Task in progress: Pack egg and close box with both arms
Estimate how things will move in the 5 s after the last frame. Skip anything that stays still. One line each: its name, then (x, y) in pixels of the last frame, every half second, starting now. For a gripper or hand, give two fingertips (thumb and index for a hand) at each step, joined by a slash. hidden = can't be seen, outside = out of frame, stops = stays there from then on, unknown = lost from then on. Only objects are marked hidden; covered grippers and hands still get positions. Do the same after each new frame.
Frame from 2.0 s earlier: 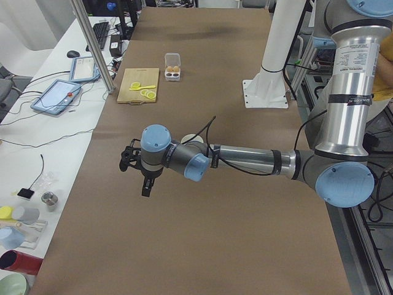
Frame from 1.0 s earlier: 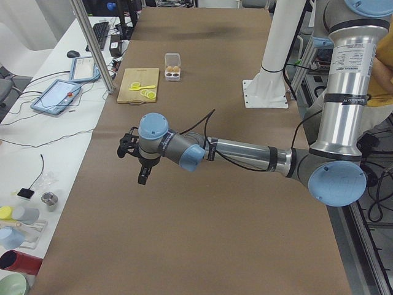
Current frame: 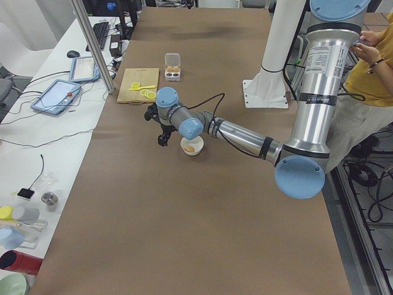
hand on the left: (360, 37)/(359, 42) (363, 39)/(361, 42) (365, 40)/(362, 42) (365, 41)/(361, 42) (365, 42)/(360, 42) (365, 42)/(360, 42) (365, 42)/(360, 41) (366, 42)/(361, 41) (369, 41)/(361, 39) stops
hand on the right: (357, 45)/(352, 48) (364, 49)/(355, 50) (370, 52)/(359, 52) (371, 53)/(359, 52) (371, 53)/(359, 52) (371, 53)/(359, 52) (370, 52)/(359, 52) (370, 52)/(359, 52) stops
robot's left gripper: (164, 145)/(174, 132) (174, 143)/(182, 131) (179, 144)/(187, 133) (182, 146)/(189, 135) (185, 148)/(192, 137) (186, 149)/(193, 139) (187, 150)/(194, 139) (187, 151)/(194, 141) stops

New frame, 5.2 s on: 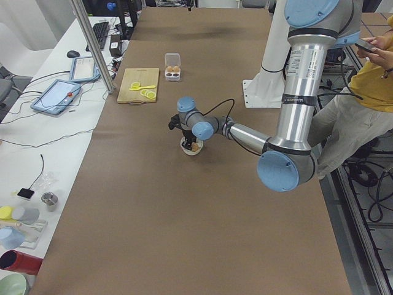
brown egg: (195, 147) (194, 143) (194, 138) (191, 126) (185, 106) (179, 89) (176, 78) (174, 70) (174, 68) stops
hand on the left: (370, 42)/(362, 40) outside outside outside outside outside outside (361, 34)/(361, 36) (362, 34)/(363, 33) (362, 33)/(365, 30) (363, 33)/(366, 30)
hand on the right: (372, 49)/(360, 50) (368, 46)/(358, 48) (365, 42)/(357, 45) (364, 41)/(356, 45) (366, 41)/(356, 46) (369, 43)/(357, 48) (372, 47)/(361, 49) (374, 48)/(362, 49) (374, 47)/(361, 47) stops
robot's left gripper: (190, 150)/(194, 143) (191, 149)/(195, 143) (191, 145)/(195, 139) (184, 128)/(189, 122) (179, 104)/(183, 99) (174, 88)/(178, 83) (171, 79)/(175, 74) (169, 72)/(174, 68) (166, 66)/(172, 62) (171, 69)/(177, 66) (174, 72)/(180, 69)

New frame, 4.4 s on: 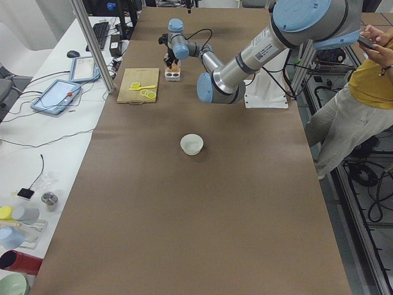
robot's left gripper: (170, 68)/(175, 65) (174, 72)/(179, 69) (176, 71)/(181, 69) (175, 67)/(180, 65) (171, 68)/(176, 67) (170, 69)/(176, 67) (170, 67)/(175, 66) (167, 67)/(177, 63) (163, 67)/(173, 64) (157, 79)/(168, 72) (154, 99)/(165, 89)

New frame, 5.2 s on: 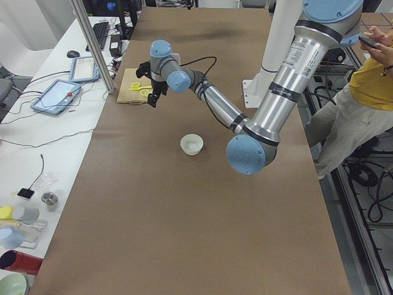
hand on the left: (365, 33)/(368, 31) (370, 36)/(373, 34) (376, 39)/(379, 36) outside outside outside outside outside outside outside outside
hand on the right: (376, 45)/(362, 45) (376, 45)/(366, 47) (376, 46)/(370, 49) outside outside outside outside outside outside outside outside
robot's left gripper: (153, 110)/(163, 98) (156, 142)/(165, 128) (157, 170)/(165, 152) (157, 174)/(164, 156) (157, 172)/(165, 153) (157, 170)/(165, 152) (157, 169)/(165, 151) (157, 167)/(165, 149) (157, 166)/(165, 148) stops
robot's right gripper: (189, 10)/(189, 6) (190, 10)/(189, 5) (190, 9)/(189, 5) (188, 14)/(188, 10) (184, 26)/(183, 22) (180, 35)/(179, 31) (178, 42)/(176, 38) (177, 47)/(176, 45) (175, 49)/(175, 49) (174, 51)/(174, 51) (172, 56)/(172, 56)

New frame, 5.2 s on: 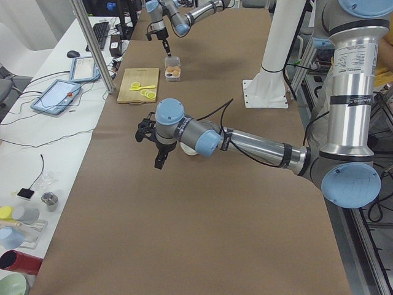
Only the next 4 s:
robot's left gripper: (160, 166)/(168, 148) (160, 166)/(168, 148) (161, 167)/(169, 149) (161, 169)/(169, 151) (161, 170)/(168, 152) (161, 172)/(168, 154) (162, 180)/(168, 161) (150, 197)/(154, 176) (139, 207)/(142, 184)
robot's right gripper: (171, 58)/(171, 58) (167, 60)/(167, 60) (161, 49)/(161, 49) (165, 29)/(165, 25) (174, 14)/(174, 10) (182, 9)/(182, 3) (188, 8)/(188, 3) stops

